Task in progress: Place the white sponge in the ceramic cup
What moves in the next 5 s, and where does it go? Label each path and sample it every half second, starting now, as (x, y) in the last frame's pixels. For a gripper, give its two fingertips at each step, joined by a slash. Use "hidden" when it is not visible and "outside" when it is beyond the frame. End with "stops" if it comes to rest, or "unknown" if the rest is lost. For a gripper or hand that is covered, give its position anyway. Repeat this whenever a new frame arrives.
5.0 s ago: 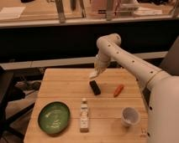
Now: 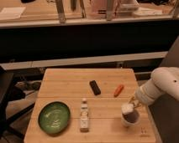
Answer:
white sponge: (128, 109) (128, 109) (128, 109) (128, 110) (128, 110) (128, 110) (128, 111) (128, 111) stops
robot's right gripper: (132, 107)/(131, 106) (134, 108)/(133, 106) (136, 110)/(131, 105) (137, 112)/(131, 104) (138, 113)/(130, 103) (138, 112)/(131, 104) (139, 113)/(130, 103) (138, 111)/(131, 104) (134, 108)/(133, 107) (133, 108)/(132, 107) (132, 109)/(131, 107)

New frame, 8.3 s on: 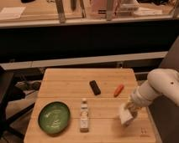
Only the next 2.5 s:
white sponge: (126, 115) (125, 115) (125, 115) (126, 116) (116, 121) (102, 128)
robot's right gripper: (129, 111)/(125, 109) (129, 112)/(123, 109) (131, 113)/(121, 109) (135, 114)/(119, 107) (133, 113)/(119, 108) (134, 113)/(119, 108)

